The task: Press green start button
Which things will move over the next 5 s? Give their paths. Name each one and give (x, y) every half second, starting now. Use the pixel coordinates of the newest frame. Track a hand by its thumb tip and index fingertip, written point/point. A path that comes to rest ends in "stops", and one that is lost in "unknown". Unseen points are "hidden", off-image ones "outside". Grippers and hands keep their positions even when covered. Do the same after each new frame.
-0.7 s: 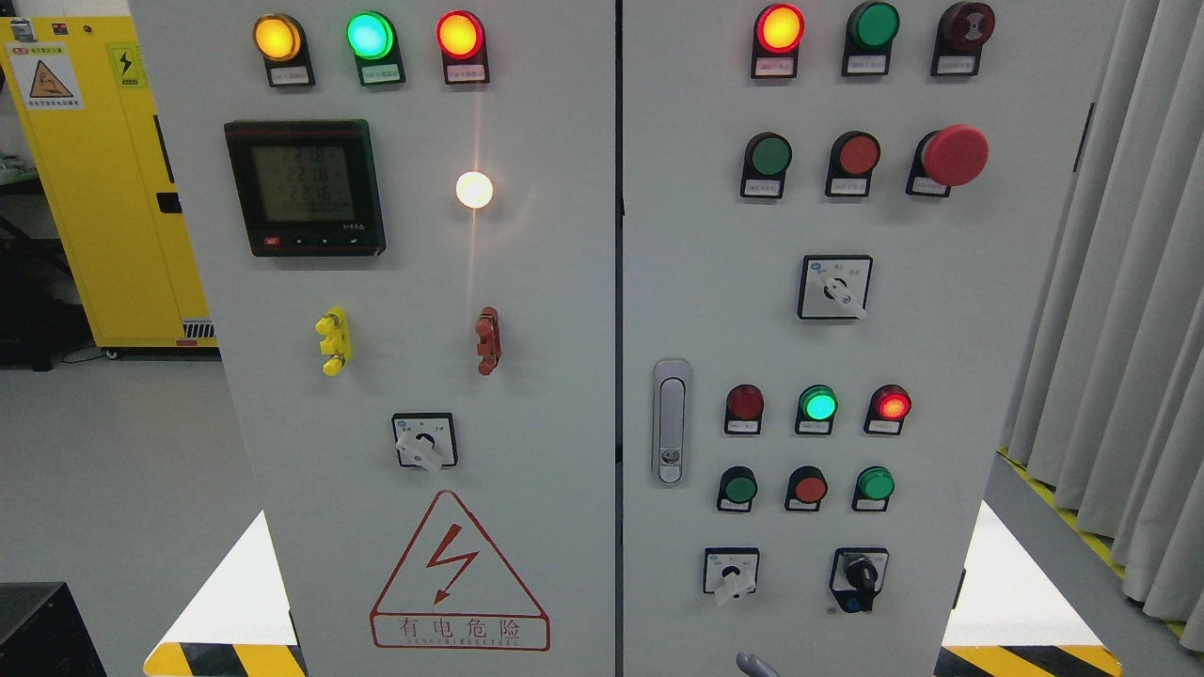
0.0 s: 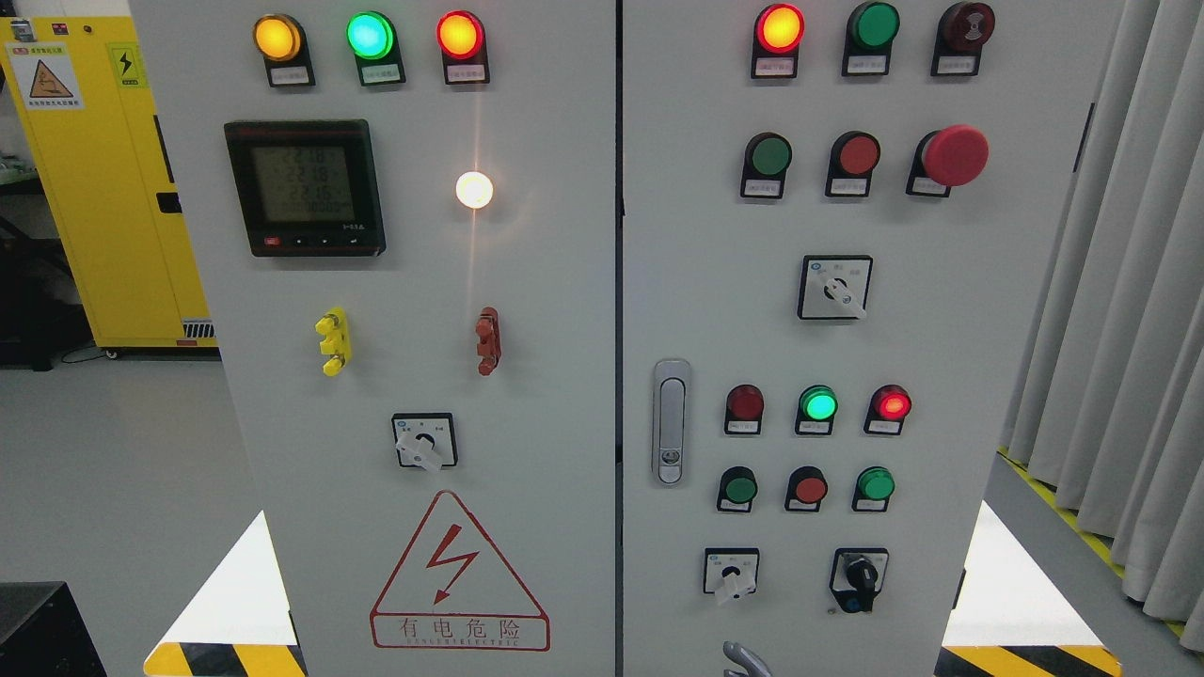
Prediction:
robot hand: (726, 671)/(726, 645) (719, 649)/(716, 591) (713, 626)/(706, 537) (724, 605)/(717, 513) (741, 584)/(733, 498) (749, 579)/(739, 495) (750, 576)/(741, 494) (751, 575)/(744, 493) (751, 581)/(744, 497) (745, 607)/(755, 517) (750, 632)/(780, 533)

